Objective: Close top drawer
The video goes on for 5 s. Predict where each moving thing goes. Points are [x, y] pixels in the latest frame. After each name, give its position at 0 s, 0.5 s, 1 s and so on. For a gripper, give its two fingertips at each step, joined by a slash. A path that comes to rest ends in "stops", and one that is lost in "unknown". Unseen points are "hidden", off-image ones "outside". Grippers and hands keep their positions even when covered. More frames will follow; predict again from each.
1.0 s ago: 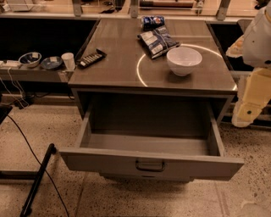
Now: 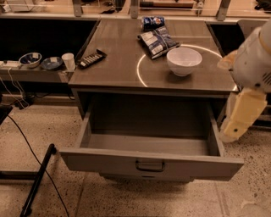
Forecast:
gray top drawer with black handle: [151, 136] [151, 136] [151, 136] [151, 136] [151, 136] [151, 136] [151, 136] [151, 136] [151, 136] [150, 134] [151, 130]
robot gripper with yellow fingers: [219, 65]/[226, 140] [210, 91]/[216, 169] [207, 104]/[214, 179] [207, 133]/[213, 195] [202, 173]/[204, 206] [198, 192]/[199, 201] [188, 189]/[189, 194] [176, 183]/[176, 188] [166, 176]/[166, 180] [163, 172]/[163, 176] [161, 167]/[161, 171]

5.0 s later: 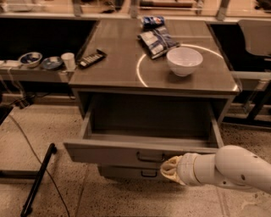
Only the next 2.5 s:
gray top drawer with black handle: [151, 130] [151, 124] [151, 125] [151, 119] [151, 114] [152, 109]
robot gripper with yellow fingers: [161, 167]/[161, 171] [158, 159]/[159, 163] [159, 157]/[159, 161] [161, 150]/[161, 153] [160, 140]/[160, 144] [160, 132]/[160, 136]

